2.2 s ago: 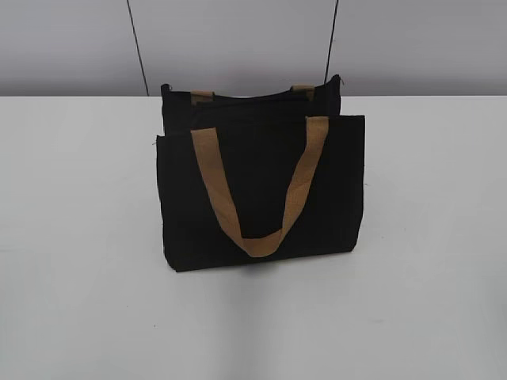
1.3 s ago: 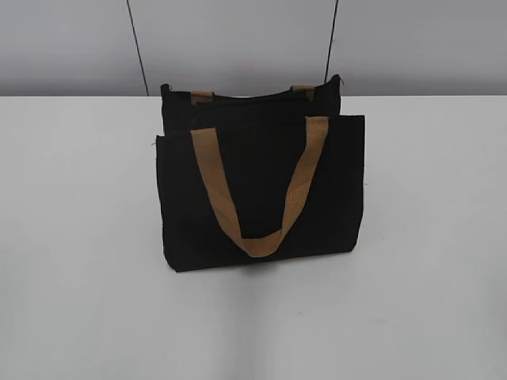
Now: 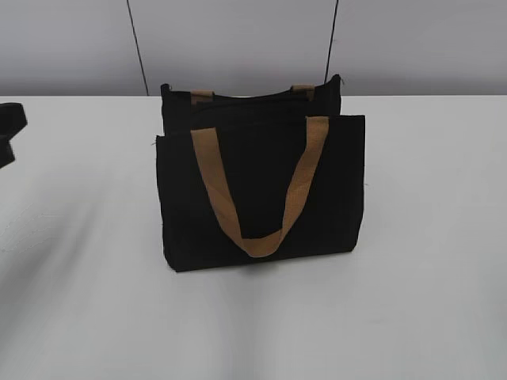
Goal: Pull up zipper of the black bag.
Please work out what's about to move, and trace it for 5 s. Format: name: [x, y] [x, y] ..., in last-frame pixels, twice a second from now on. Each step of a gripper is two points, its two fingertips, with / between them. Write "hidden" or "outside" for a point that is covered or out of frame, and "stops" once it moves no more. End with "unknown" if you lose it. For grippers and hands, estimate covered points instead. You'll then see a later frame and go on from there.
robot's left gripper: [6, 115]/[26, 117] [104, 151]/[120, 156] [148, 200]/[162, 207] [151, 202]/[171, 213] [170, 178]/[189, 188] [178, 186]/[187, 191] [164, 164]/[165, 164] [141, 110]/[143, 111] [149, 103]/[151, 103] [146, 87]/[147, 87] [147, 70]/[149, 70]
robot's right gripper: outside outside outside outside outside outside outside outside outside outside [369, 216]/[384, 192]

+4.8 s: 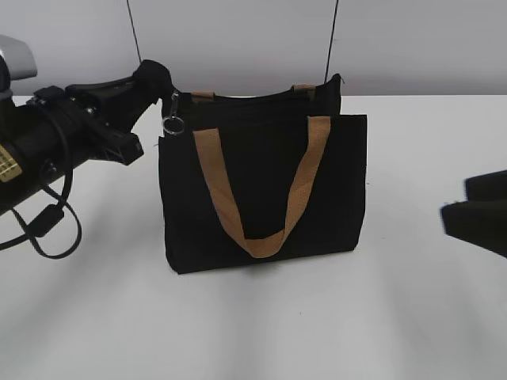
robot's left gripper: [148, 86]/[150, 86] [148, 69]/[149, 69] [145, 55]/[146, 56] [146, 56]/[147, 57] [146, 59]/[148, 59] [147, 59]/[148, 60] [147, 60]/[148, 60] [147, 61]/[148, 61] [145, 71]/[146, 72] [131, 108]/[132, 108] [131, 122]/[132, 122]
robot's right gripper: [461, 223]/[479, 197] [277, 177]/[291, 154] [204, 115]/[219, 99] [167, 131]/[182, 115] [167, 123]/[184, 107] [168, 135]/[184, 120] [163, 112]/[175, 102] [164, 121]/[175, 111] [174, 122]/[174, 122] [182, 120]/[182, 120] [220, 108]/[220, 108]

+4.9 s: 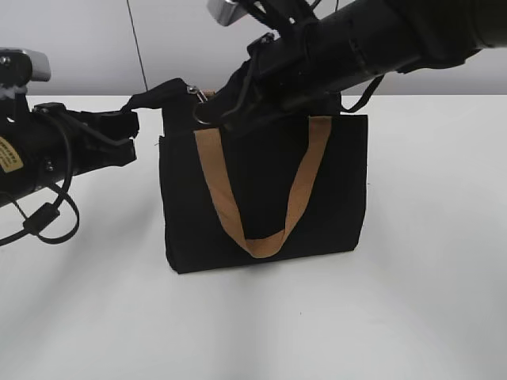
robot's left gripper: [131, 121]/[132, 121] [135, 124]/[136, 124] [127, 100]/[128, 100] [100, 79]/[101, 79] [100, 101]/[101, 101] [99, 117]/[101, 118] [67, 173]/[96, 171] [10, 189]/[42, 190] outside outside outside
robot's right gripper: [209, 111]/[209, 111] [245, 111]/[245, 111] [249, 101]/[249, 101] [258, 98]/[258, 98] [322, 93]/[322, 93] [323, 93]/[326, 93] [332, 97]/[349, 89] [360, 158]/[378, 144] [468, 216]/[489, 191] outside outside

